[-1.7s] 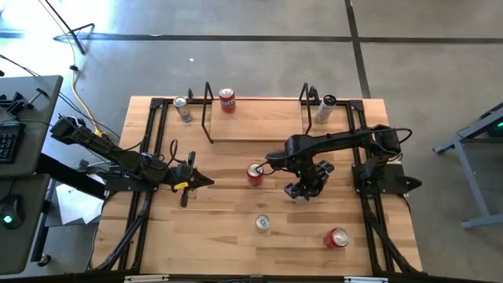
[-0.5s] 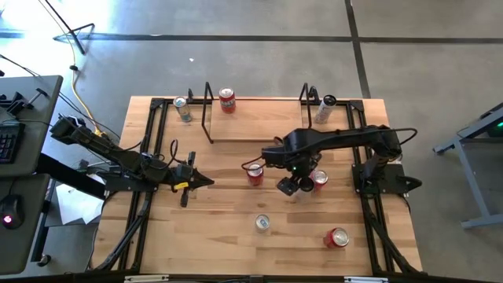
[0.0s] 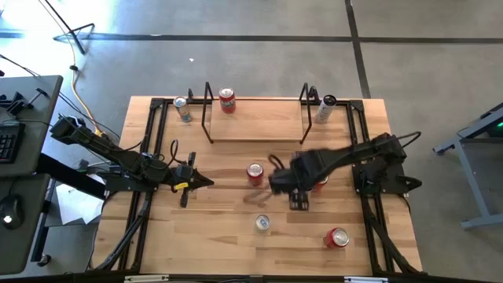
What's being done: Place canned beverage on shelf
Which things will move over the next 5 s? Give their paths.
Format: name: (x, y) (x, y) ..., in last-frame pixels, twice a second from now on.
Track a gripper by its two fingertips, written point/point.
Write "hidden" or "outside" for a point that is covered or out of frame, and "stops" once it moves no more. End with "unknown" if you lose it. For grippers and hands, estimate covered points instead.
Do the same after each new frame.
robot's right gripper: (295, 194)/(296, 177) (304, 193)/(305, 176) (300, 191)/(305, 179) (306, 180)/(307, 179) (308, 189)/(310, 184) (301, 193)/(305, 177) (301, 191)/(304, 175) (305, 201)/(309, 188) (322, 189)/(323, 186) (312, 193)/(316, 182) (305, 191)/(310, 175)

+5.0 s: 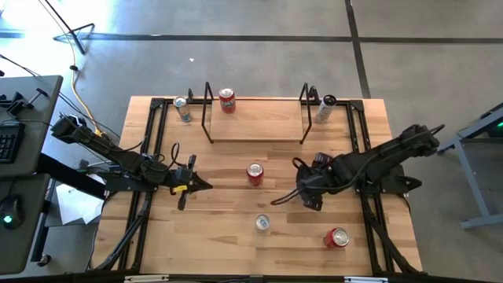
tall silver can with black lid: hidden hidden hidden (275, 145) (268, 126) (263, 114) (262, 112) (262, 111) (262, 111) (260, 110) (256, 107)
robot's right gripper: (305, 191)/(310, 175) (303, 193)/(306, 177) (299, 190)/(302, 178) (275, 145)/(281, 133) (266, 115)/(272, 106) (266, 112)/(270, 103) (260, 113)/(266, 99) (265, 109)/(271, 95) (274, 115)/(274, 114) (268, 120)/(268, 120) (259, 116)/(259, 116)

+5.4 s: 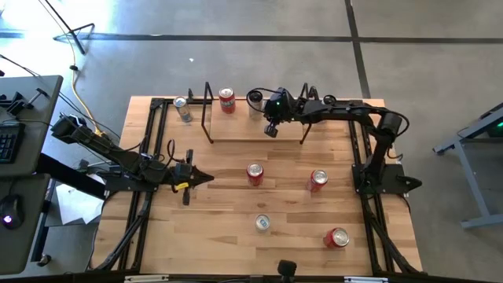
robot's right gripper: (263, 116)/(263, 116) (256, 112)/(256, 112) (259, 114)/(259, 114) (255, 112)/(255, 112) (250, 111)/(250, 111) (250, 106)/(250, 106) (258, 110)/(258, 110) (256, 105)/(256, 105) (256, 105)/(256, 105) (256, 101)/(256, 101) (257, 107)/(257, 107)

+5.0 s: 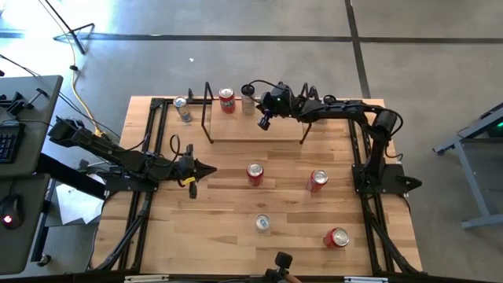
red soda can: (255, 175) (255, 175) (255, 175) (255, 175) (255, 175) (255, 175) (255, 175) (254, 175) (254, 175) (254, 175) (264, 121)
robot's right gripper: (257, 107)/(257, 107) (256, 106)/(256, 106) (253, 102)/(253, 102) (251, 102)/(251, 102) (256, 122)/(256, 122) (265, 157)/(265, 157) (260, 173)/(259, 158) (260, 178)/(252, 163) (258, 178)/(249, 164) (254, 174)/(252, 160) (265, 122)/(270, 109)

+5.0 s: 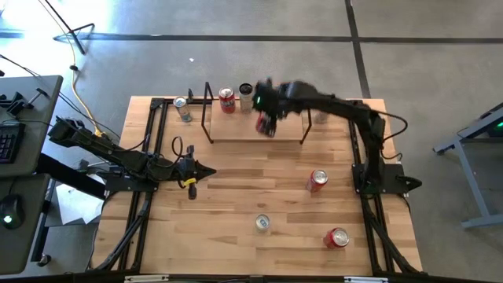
red soda can: (264, 121) (266, 107) (266, 104) stops
robot's right gripper: (265, 122)/(270, 109) (268, 104)/(274, 94) (267, 105)/(273, 94) (265, 105)/(271, 91) (263, 103)/(269, 88) (267, 101)/(268, 97) (269, 113)/(269, 112) (276, 112)/(276, 112) (271, 111)/(271, 111) (273, 110)/(273, 110) (268, 112)/(268, 112)

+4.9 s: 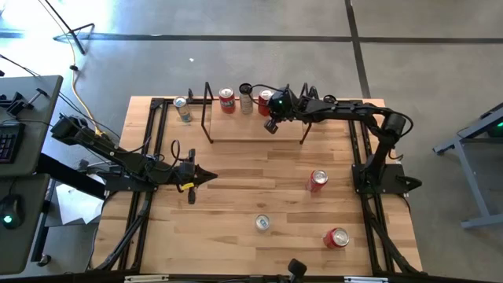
robot's left gripper: (218, 176)/(218, 176) (218, 176)/(218, 176) (218, 176)/(218, 176) (218, 176)/(218, 176) (221, 179)/(221, 179) (225, 186)/(225, 186) (227, 189)/(227, 189) (227, 190)/(227, 190) (226, 193)/(226, 193) stops
robot's right gripper: (268, 112)/(268, 112) (276, 108)/(276, 108) (270, 111)/(270, 111) (261, 128)/(261, 128) (256, 165)/(256, 165) (269, 209)/(269, 204) (265, 223)/(270, 205) (263, 221)/(274, 206) (260, 224)/(271, 210) (255, 223)/(265, 208) (257, 230)/(268, 215)

